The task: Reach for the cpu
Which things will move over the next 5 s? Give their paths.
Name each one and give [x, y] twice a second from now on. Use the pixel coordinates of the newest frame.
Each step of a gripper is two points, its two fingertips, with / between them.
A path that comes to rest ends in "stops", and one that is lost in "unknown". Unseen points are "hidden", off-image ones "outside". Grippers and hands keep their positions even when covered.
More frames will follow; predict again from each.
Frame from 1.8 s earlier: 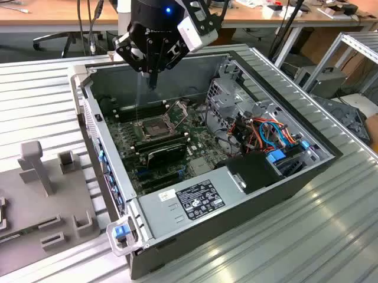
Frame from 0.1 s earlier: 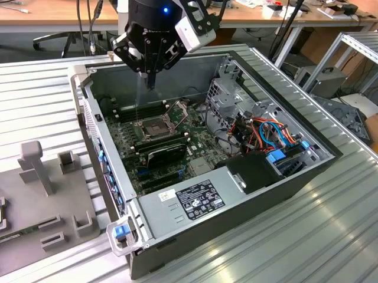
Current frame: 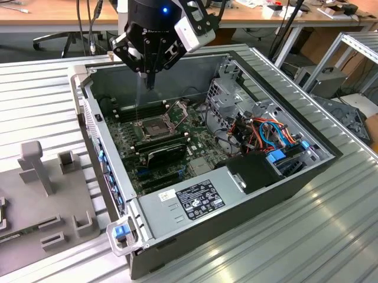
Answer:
gripper: [156, 82]/[156, 82] [156, 82]/[155, 82] [155, 82]/[155, 82] [155, 82]/[155, 82] [155, 82]/[154, 82] [152, 82]/[152, 82] [150, 82]/[150, 82] [149, 82]/[148, 82] stops

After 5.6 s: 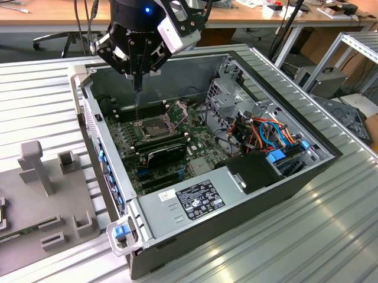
gripper: [145, 81]/[145, 81] [144, 81]/[144, 81] [143, 81]/[143, 81] [142, 81]/[142, 81] [141, 81]/[141, 81] [140, 81]/[140, 81] [139, 81]/[139, 81] [138, 81]/[137, 81] [136, 81]/[135, 81] [134, 81]/[134, 81] [131, 81]/[131, 81]

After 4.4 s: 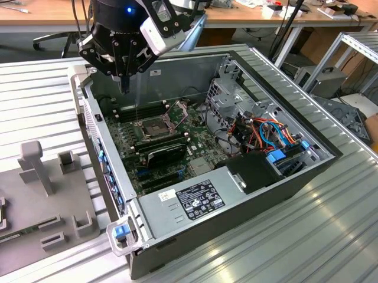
gripper: [134, 81]/[134, 81] [131, 81]/[131, 81] [130, 81]/[129, 81] [128, 81]/[128, 81] [123, 81]/[122, 81] [115, 80]/[114, 80] [115, 80]/[114, 80] [114, 75]/[113, 75] [115, 72]/[114, 72] [133, 77]/[133, 77] [156, 82]/[156, 82]

